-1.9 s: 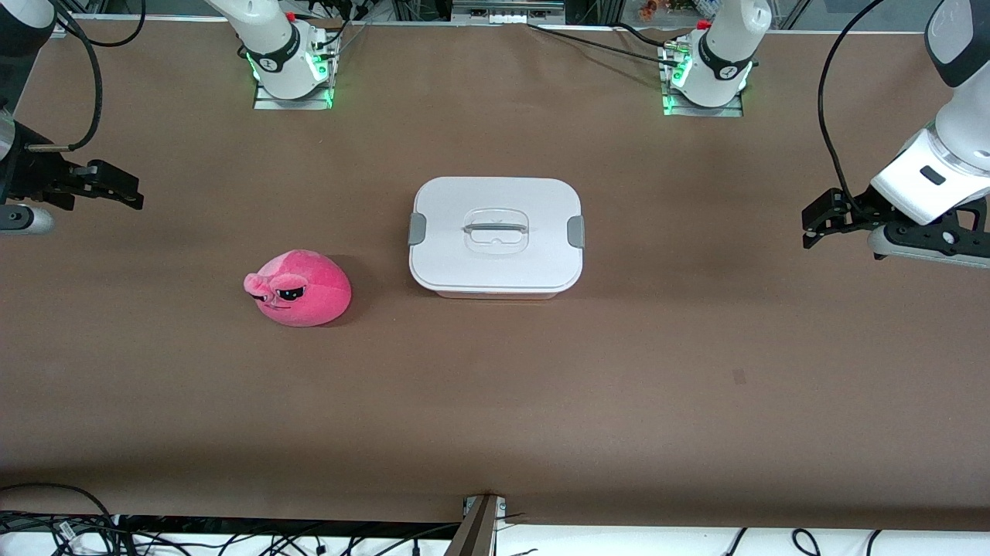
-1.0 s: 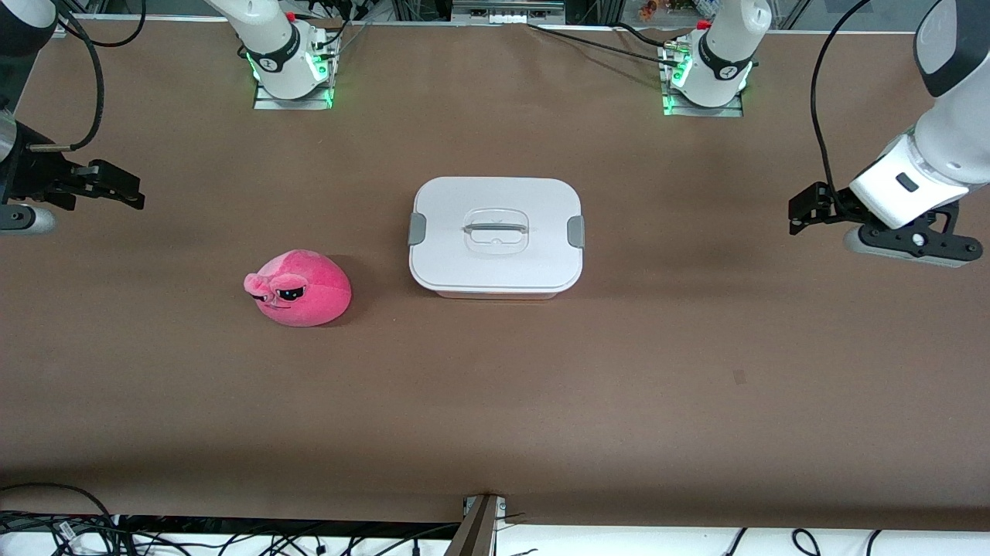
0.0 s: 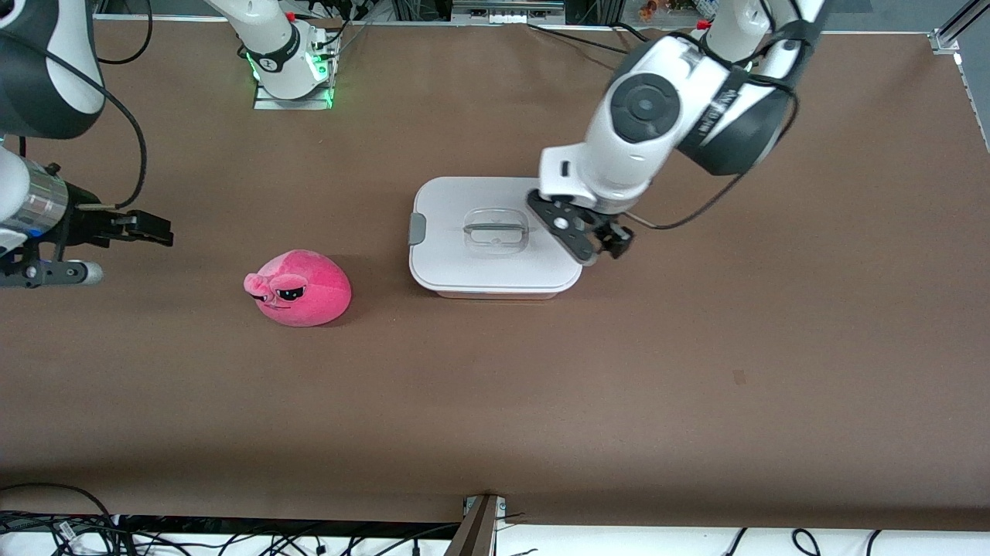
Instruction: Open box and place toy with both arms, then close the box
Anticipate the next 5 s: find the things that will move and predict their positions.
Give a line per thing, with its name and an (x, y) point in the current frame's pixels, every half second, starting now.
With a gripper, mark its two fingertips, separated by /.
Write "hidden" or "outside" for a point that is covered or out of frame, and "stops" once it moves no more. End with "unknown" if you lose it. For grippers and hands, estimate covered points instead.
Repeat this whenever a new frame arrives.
pink plush toy: (299, 287) (299, 287) (299, 287) (299, 287) (299, 289) (300, 293) (307, 294) (367, 264) (406, 238) (426, 231) (469, 235)
white box lid with grey handle: (497, 233) (497, 233) (497, 233) (497, 233) (519, 234) (595, 236) (668, 239) (717, 246) (750, 251) (763, 255) (769, 265)
robot's left gripper: (568, 212)/(604, 248) (518, 221)/(534, 264) (503, 214)/(512, 256) (502, 221)/(506, 247) (497, 218)/(498, 221) (533, 193)/(534, 197) (680, 223)/(682, 227) (751, 245)/(753, 249) (757, 243)/(759, 247) (777, 253)/(778, 257) (780, 268)/(782, 272)
robot's right gripper: (109, 241)/(167, 240) (193, 255)/(245, 251) (244, 268)/(291, 267) (260, 258)/(305, 258) (263, 266)/(307, 267) (281, 271)/(296, 272) (281, 278)/(285, 277) (345, 244)/(348, 241) (395, 216)/(397, 212) (398, 213)/(399, 209) (445, 216)/(453, 202)

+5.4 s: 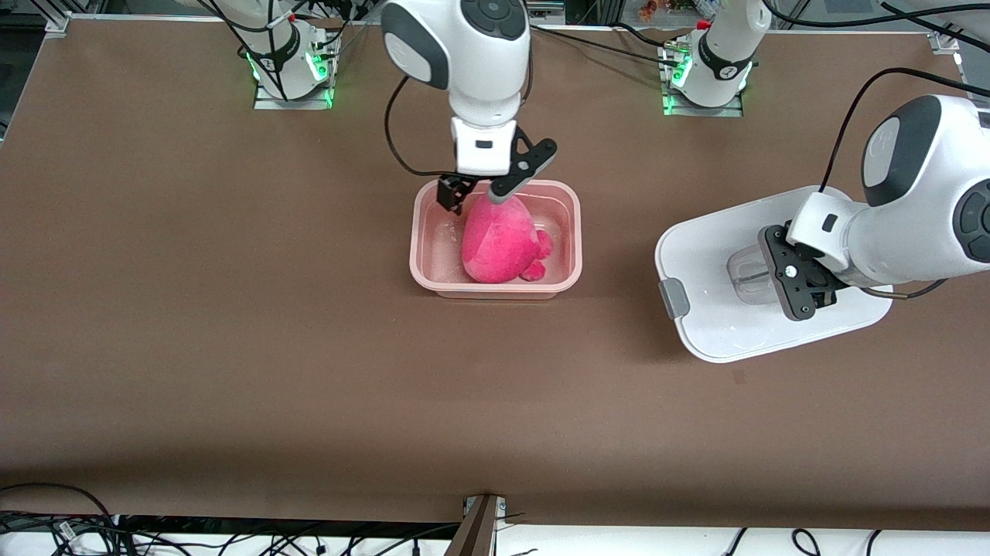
white box lid with grey handle: (773, 273) (697, 276) (584, 268) (534, 256) (518, 246) (502, 237) stops
robot's left gripper: (780, 268)/(782, 272) (728, 274)/(729, 278) (574, 255)/(574, 259) (515, 239)/(515, 243) (502, 229)/(502, 233) (501, 228)/(501, 232) (498, 225)/(498, 228) (499, 226)/(499, 229) (504, 222)/(505, 240) (578, 199)/(605, 245) (690, 222)/(745, 255)
robot's right gripper: (457, 211)/(492, 183) (311, 256)/(368, 238) (188, 271)/(251, 268) (100, 251)/(163, 257) (60, 219)/(121, 225) (71, 206)/(131, 212) (72, 207)/(132, 212) stops

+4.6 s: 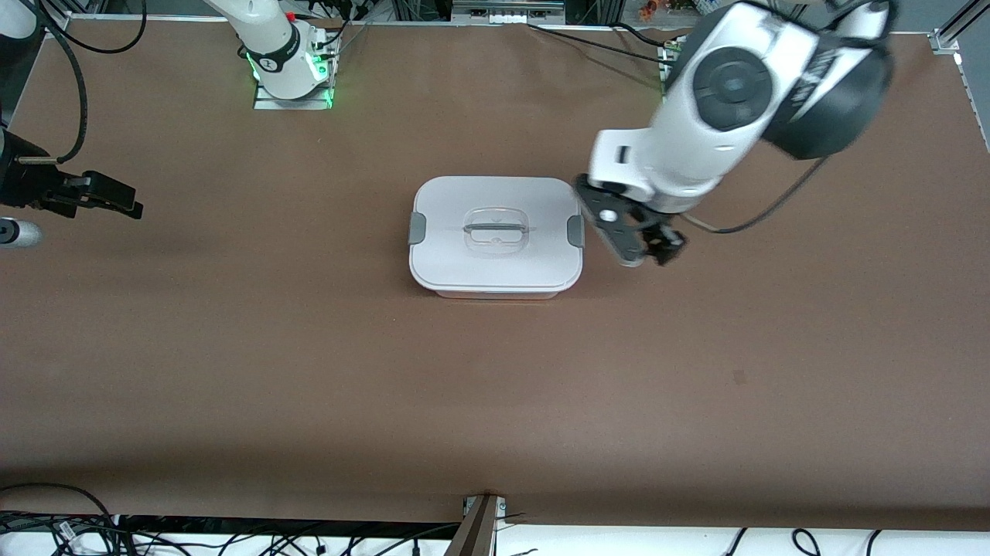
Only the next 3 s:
robot's left gripper: (608, 205)/(640, 251) (710, 226)/(769, 254) (793, 226)/(859, 238) (794, 220)/(858, 226) (793, 223)/(857, 229) (786, 225)/(850, 232) (784, 222)/(848, 230)

